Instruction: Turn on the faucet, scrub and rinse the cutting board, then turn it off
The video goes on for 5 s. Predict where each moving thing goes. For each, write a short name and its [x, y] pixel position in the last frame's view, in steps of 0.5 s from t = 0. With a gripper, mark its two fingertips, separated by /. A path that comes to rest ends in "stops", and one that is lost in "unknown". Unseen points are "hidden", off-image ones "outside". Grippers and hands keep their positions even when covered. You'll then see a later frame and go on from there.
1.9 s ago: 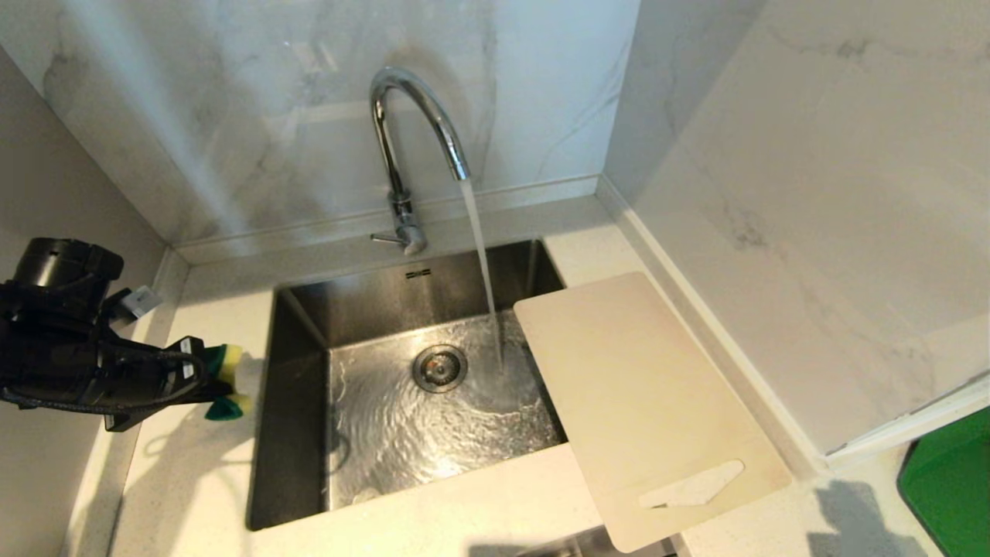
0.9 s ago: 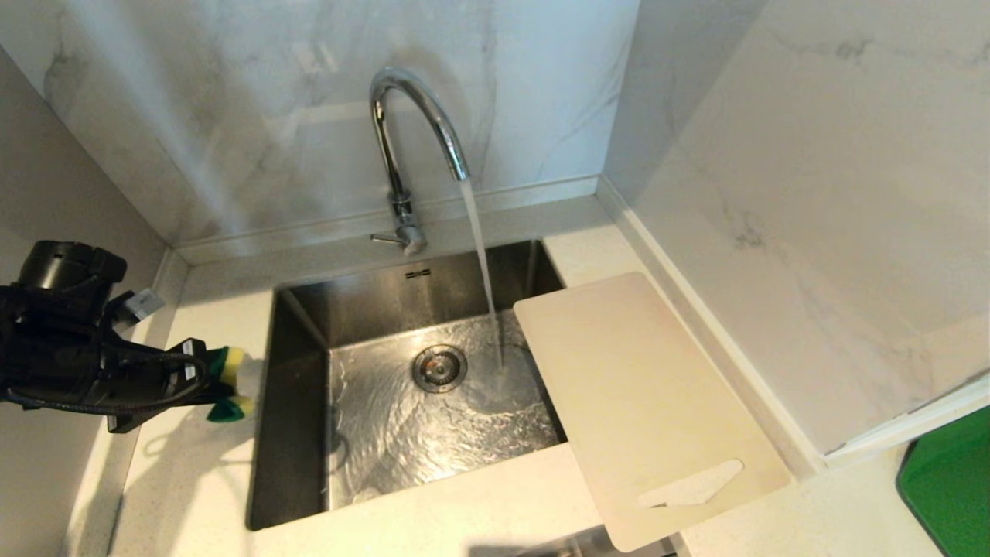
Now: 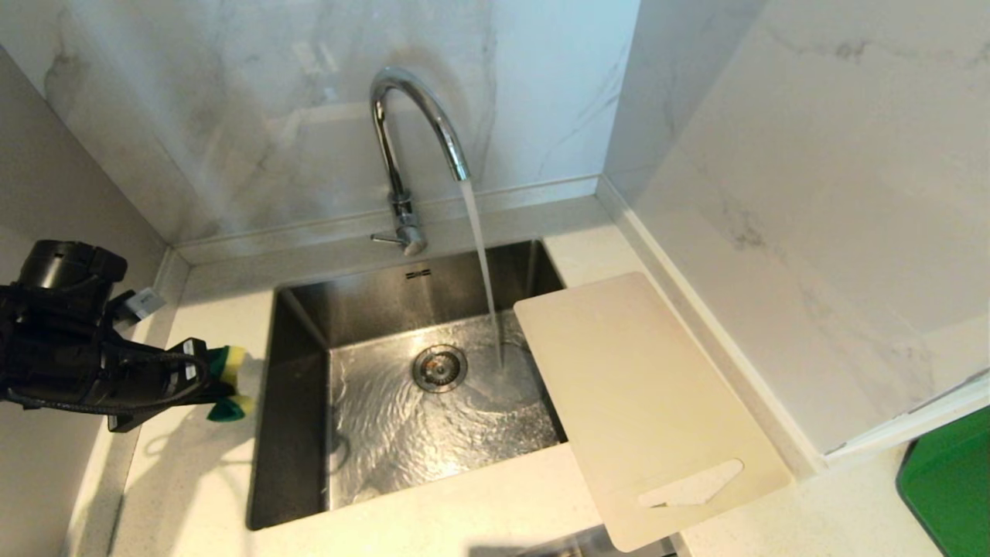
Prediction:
green and yellow sponge: [224, 384] [228, 384] [218, 395] [205, 421] [192, 447] [192, 455] [193, 461] stops
robot's left gripper: [223, 398]/[225, 397] [226, 399]/[228, 398] [216, 409]/[218, 408] [192, 431]/[194, 430] [185, 462]/[187, 462] [192, 468]/[194, 467] [175, 475]/[207, 464] [136, 466]/[204, 444] [184, 428]/[193, 427] [264, 379]/[266, 380] [352, 321]/[354, 321]

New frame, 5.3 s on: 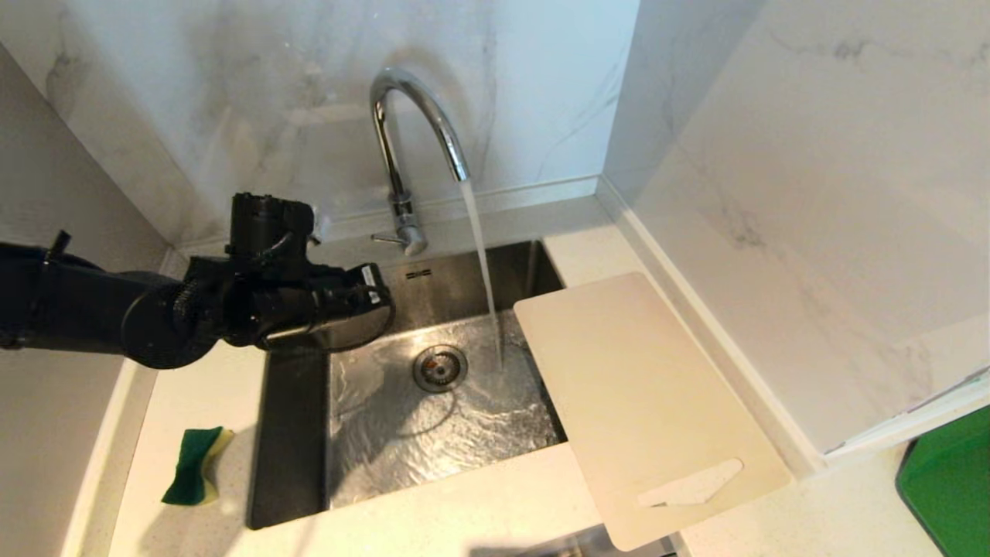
robot's left gripper: [381, 294]/[382, 294] [390, 255]/[391, 255] [388, 247]/[389, 246] [388, 258]/[389, 258] [377, 250]/[378, 250] [370, 251]/[371, 251] [369, 261]/[370, 260] [386, 279]/[387, 279] [399, 260]/[400, 260] [398, 248]/[399, 247] [391, 244]/[392, 244]

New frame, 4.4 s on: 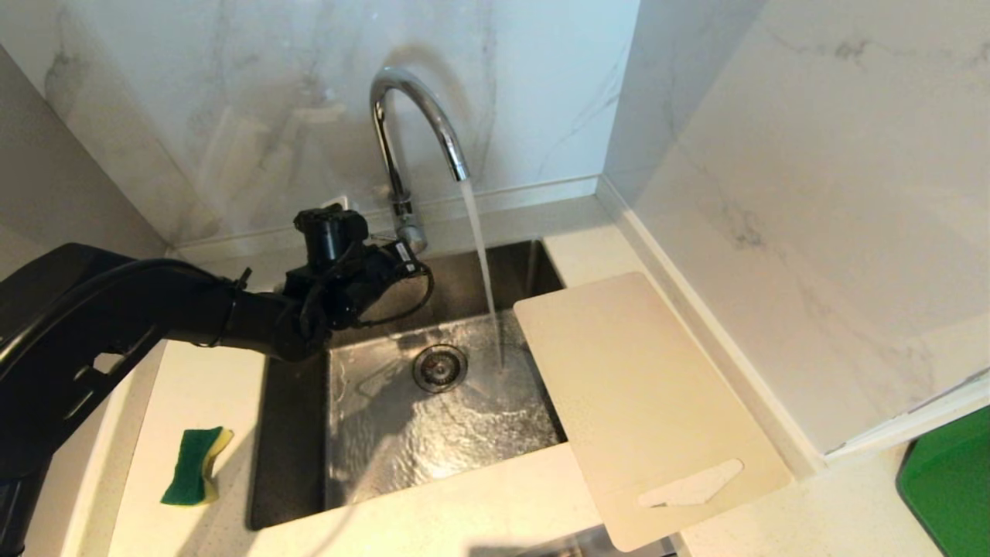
robot's left gripper: [398, 251]/[399, 250] [394, 244]/[395, 244] [382, 241]/[383, 241] [379, 239]/[379, 239] [371, 235]/[372, 234] [371, 234]/[372, 234] [364, 232]/[365, 232] [367, 264]/[368, 264] [384, 261]/[385, 261] [403, 245]/[404, 244] [412, 224]/[413, 223]

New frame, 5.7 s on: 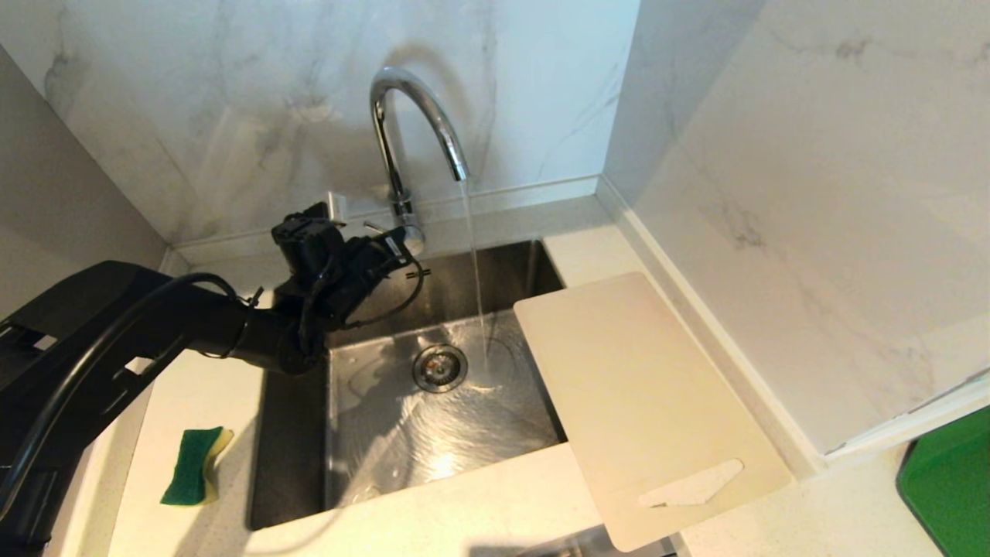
robot's left gripper: [401, 231]/[402, 231] [392, 224]/[393, 224] [383, 222]/[384, 222] [377, 222]/[378, 221] [374, 225]/[375, 224] [377, 230]/[378, 230] [364, 209]/[365, 209] [307, 250]/[308, 250] [178, 326]/[180, 326] [97, 378]/[99, 378] [31, 431]/[33, 431]

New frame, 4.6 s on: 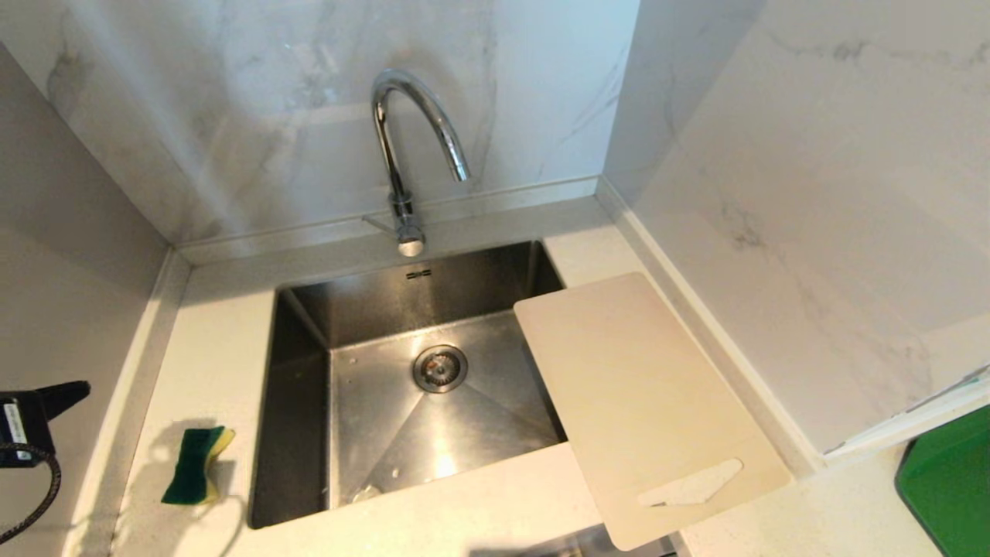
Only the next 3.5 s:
robot's left gripper: [78, 392]/[80, 392] [24, 446]/[26, 445] outside outside outside stops

